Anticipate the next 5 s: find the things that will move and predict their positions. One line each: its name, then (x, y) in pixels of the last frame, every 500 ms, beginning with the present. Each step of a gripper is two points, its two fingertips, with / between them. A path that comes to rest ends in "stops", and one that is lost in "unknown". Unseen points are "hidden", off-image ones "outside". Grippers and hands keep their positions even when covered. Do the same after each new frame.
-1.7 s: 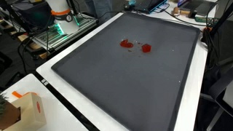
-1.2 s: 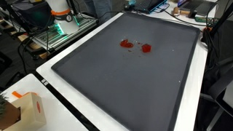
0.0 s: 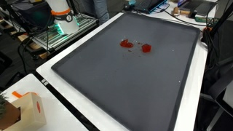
wooden stick: hidden hidden hidden hidden hidden hidden (131, 13) (137, 21) (138, 26) (141, 30) (143, 32)
gripper: outside outside outside outside outside outside (128, 11)/(129, 9) (133, 21)/(135, 19) (135, 27)/(136, 25) (138, 29)/(139, 27) (141, 33)/(143, 31)

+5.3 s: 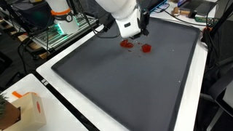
wooden stick: (145, 34) (147, 30) (149, 25) (149, 22) (146, 19) (146, 18) (148, 21) (153, 28) (152, 33) (151, 36) (150, 39)
gripper: (143, 34)/(145, 32) (147, 31)/(148, 29) (148, 23)/(150, 21) (149, 18)/(151, 16) (146, 13)/(147, 12) (146, 13)/(147, 12) (149, 15)/(151, 14) (156, 22)/(157, 22) (155, 28)/(156, 28) (156, 29)/(157, 30) (154, 33)/(155, 34)

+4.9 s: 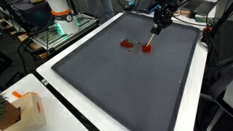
wooden stick: (151, 38) (148, 43) (146, 45) (146, 45) (147, 45) (151, 41) (155, 34) (157, 25) (157, 18) stops
gripper: (154, 33)/(155, 34) (152, 38)/(153, 39) (150, 40)/(151, 42) (149, 41)/(150, 42) (151, 40)/(151, 41) (154, 37)/(155, 37) (158, 30)/(159, 30) (160, 19)/(161, 19) (159, 11)/(160, 10) stops

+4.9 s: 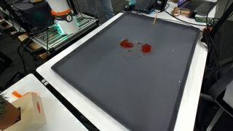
wooden stick: (156, 17) (155, 20) (152, 29) (151, 37) (150, 41) (148, 43) (147, 44) (148, 44) (149, 42) (153, 35) (154, 26)
gripper: (158, 10)/(159, 9) (157, 14)/(158, 13) (154, 25)/(155, 24) (152, 34)/(153, 33) (151, 38)/(152, 37) (149, 40)/(150, 39) (149, 41)/(150, 40) (149, 41)/(150, 40) (150, 39)/(151, 38) (155, 32)/(156, 31) (156, 20)/(157, 19)

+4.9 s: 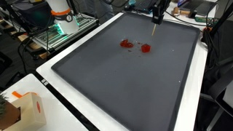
wooden stick: (154, 28) (155, 18) (156, 14) (157, 14) (157, 13) (161, 17) (164, 22) (162, 26) (159, 29) hidden hidden
gripper: (156, 23)/(157, 22) (156, 12)/(157, 11) (158, 7)/(159, 6) (159, 5)/(161, 5) (159, 5)/(161, 5) (163, 10)/(164, 9) (164, 20)/(166, 18) (162, 25)/(163, 23) (159, 28)/(161, 26) (157, 30)/(158, 28) (158, 33)/(159, 31)

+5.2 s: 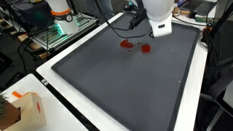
wooden stick: hidden hidden hidden hidden (165, 32) (163, 31) (152, 32) (145, 33) (144, 39) (142, 43) (141, 47)
gripper: (158, 34)/(159, 32) (158, 35)/(160, 34) (159, 36)/(160, 34) (161, 35)/(163, 34) (166, 30)/(168, 28) (164, 27)/(165, 25) (152, 28)/(154, 27) (147, 28)/(148, 28) (147, 35)/(148, 35) (145, 40)/(147, 40) (144, 43)/(145, 43)

